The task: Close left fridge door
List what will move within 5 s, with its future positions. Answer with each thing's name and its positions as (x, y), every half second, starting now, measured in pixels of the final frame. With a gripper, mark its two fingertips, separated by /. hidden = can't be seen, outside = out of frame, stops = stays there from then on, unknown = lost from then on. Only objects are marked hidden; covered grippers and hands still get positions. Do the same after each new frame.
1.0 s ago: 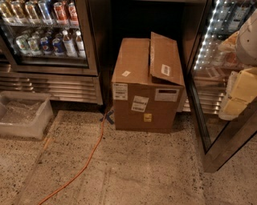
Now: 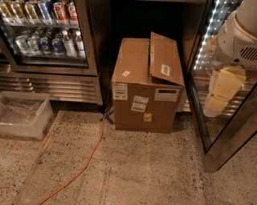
steel-framed glass fridge door: (225, 81) (225, 81) (225, 81) (226, 85) (229, 96) (216, 77) (217, 88) (215, 94) (210, 91) (204, 88) (194, 85)
robot gripper with yellow fingers: (209, 115)/(206, 50) (188, 116)/(181, 56) (189, 116)/(178, 58) (190, 116)/(176, 60) stops

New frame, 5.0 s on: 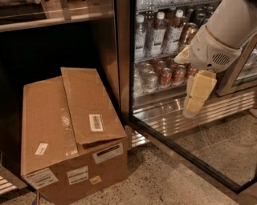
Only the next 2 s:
steel-framed glass fridge door: (194, 85) (181, 79) (172, 76) (165, 73) (155, 71)
robot gripper with yellow fingers: (189, 115)/(175, 60) (189, 116)/(174, 61) (190, 116)/(175, 61) (189, 116)/(174, 68) (189, 116)/(174, 72)

